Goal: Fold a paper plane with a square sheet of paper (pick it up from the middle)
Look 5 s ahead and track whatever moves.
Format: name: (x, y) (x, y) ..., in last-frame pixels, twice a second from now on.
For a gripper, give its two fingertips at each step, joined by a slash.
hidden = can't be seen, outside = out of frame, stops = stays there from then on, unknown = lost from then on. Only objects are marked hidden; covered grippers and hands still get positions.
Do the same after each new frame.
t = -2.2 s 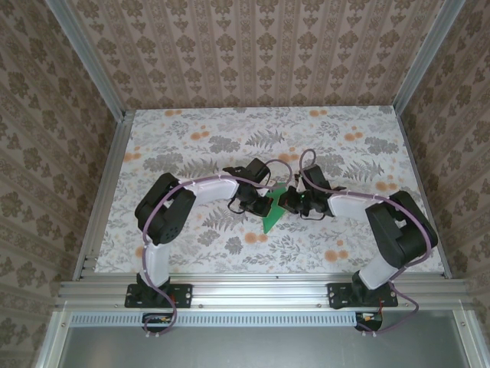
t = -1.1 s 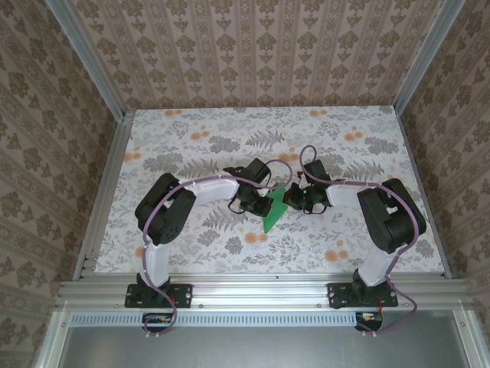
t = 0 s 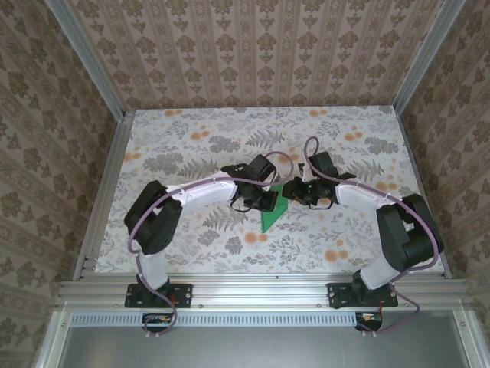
green folded paper: (274, 205) (274, 204) (274, 204) (274, 203) (275, 204) (280, 213) (283, 216) stops
robot's left gripper: (271, 207)/(271, 207) (264, 210)/(264, 210) (263, 213)/(263, 213) (263, 214)/(263, 214) (260, 211)/(265, 212) (268, 226)/(279, 232) (266, 231)/(276, 237) (267, 231)/(273, 235) (269, 233)/(271, 234) (272, 231)/(274, 233) (265, 229)/(271, 233)
robot's right gripper: (282, 194)/(288, 197) (283, 202)/(290, 206) (280, 203)/(288, 208) (277, 202)/(283, 206) (280, 206)/(281, 206) (282, 215)/(283, 215) (287, 218)/(287, 218) (288, 219)/(288, 219) (287, 219)/(289, 220) (289, 215)/(294, 219) (288, 216)/(289, 216)

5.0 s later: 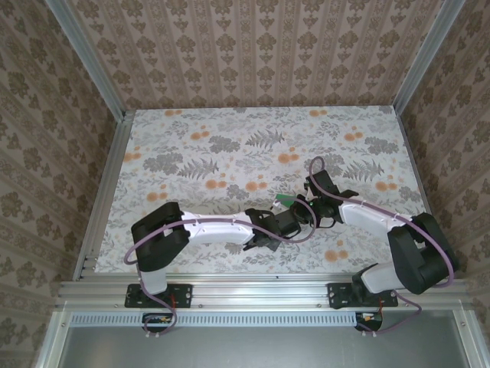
green folded paper: (284, 214) (282, 213) (280, 212) (280, 211) (280, 211) (279, 210) (279, 210) (278, 211) (277, 211) (275, 211) (270, 207)
robot's left gripper: (265, 229)/(271, 233) (264, 230)/(268, 233) (269, 232)/(269, 232) (253, 220)/(261, 224) (259, 221)/(267, 231) (263, 220)/(270, 229) (268, 220)/(271, 224) (269, 220)/(269, 220) (266, 221)/(267, 221) (261, 222)/(262, 222) (256, 218)/(256, 218)
robot's right gripper: (288, 216)/(289, 216) (284, 211)/(284, 212) (284, 210)/(284, 210) (284, 210)/(284, 210) (284, 210)/(284, 210) (284, 210)/(284, 210) (284, 210)/(284, 210) (284, 210)/(284, 210) (284, 203)/(290, 208) (287, 206)/(293, 210) (282, 215)/(283, 215)

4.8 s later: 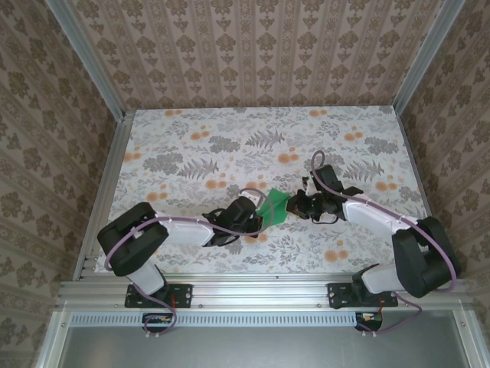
green folded paper: (272, 209) (269, 205) (267, 204) (266, 203) (265, 202) (265, 201) (267, 201) (268, 202) stops
robot's left gripper: (259, 219)/(259, 219) (255, 216)/(255, 216) (254, 213)/(254, 213) (253, 213)/(253, 213) (254, 212)/(254, 212) (252, 211)/(252, 211) (254, 210)/(255, 210) stops
robot's right gripper: (286, 210)/(287, 211) (275, 214)/(276, 214) (272, 214)/(273, 214) (273, 213)/(273, 214) (273, 213)/(274, 213) (274, 213)/(274, 213) (273, 211)/(275, 212) (261, 198)/(261, 198) (263, 199)/(264, 199) (262, 187)/(263, 188) (265, 197)/(265, 197)

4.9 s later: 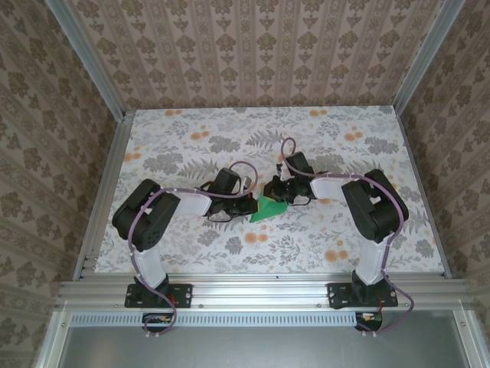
robot's right gripper: (263, 195)/(264, 195) (267, 194)/(268, 195) (260, 195)/(261, 196) (263, 204)/(264, 204) (272, 198)/(273, 199) (283, 189)/(285, 191) (293, 180)/(294, 181) (279, 189)/(280, 190) (271, 204)/(272, 204) stops

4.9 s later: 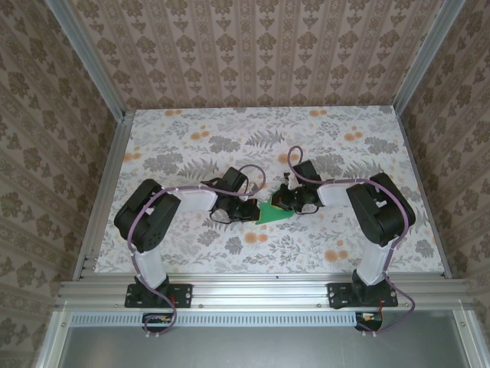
robot's left gripper: (258, 219)/(258, 219) (258, 209)/(258, 209) (266, 217)/(266, 217) (261, 220)/(261, 220) (260, 220)/(260, 220) (260, 222)/(260, 222) (258, 224)/(258, 224) (254, 201)/(259, 201) (266, 208)/(272, 211) (263, 211)/(265, 213) (263, 217)/(265, 219)
robot's right gripper: (271, 204)/(272, 204) (271, 204)/(272, 204) (271, 204)/(272, 204) (271, 204)/(272, 204) (271, 204)/(272, 205) (271, 204)/(272, 205) (271, 204)/(272, 205) (272, 193)/(275, 195) (292, 207)/(299, 211) (290, 209)/(297, 214) (287, 206)/(294, 212)

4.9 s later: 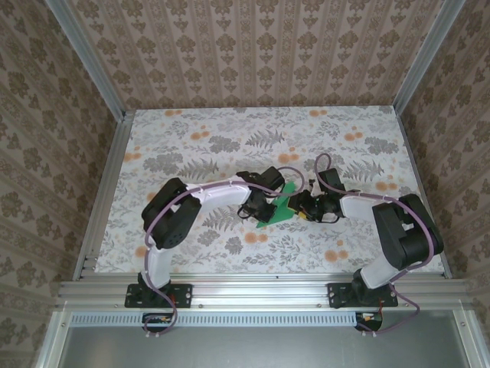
robot's left gripper: (262, 217)/(265, 218) (267, 220)/(269, 221) (266, 221)/(269, 222) (266, 222)/(269, 223) (267, 223)/(270, 224) (266, 223)/(269, 223) (265, 223)/(268, 223) (265, 222)/(268, 222) (256, 216)/(266, 218) (258, 218)/(270, 227) (254, 216)/(266, 227)
robot's right gripper: (288, 207)/(295, 212) (285, 203)/(292, 209) (286, 204)/(294, 210) (288, 206)/(295, 212) (286, 207)/(294, 212) (285, 207)/(292, 212) (283, 204)/(289, 209) (289, 208)/(290, 209) (287, 205)/(287, 205) (284, 200)/(285, 200) (284, 199)/(284, 199)

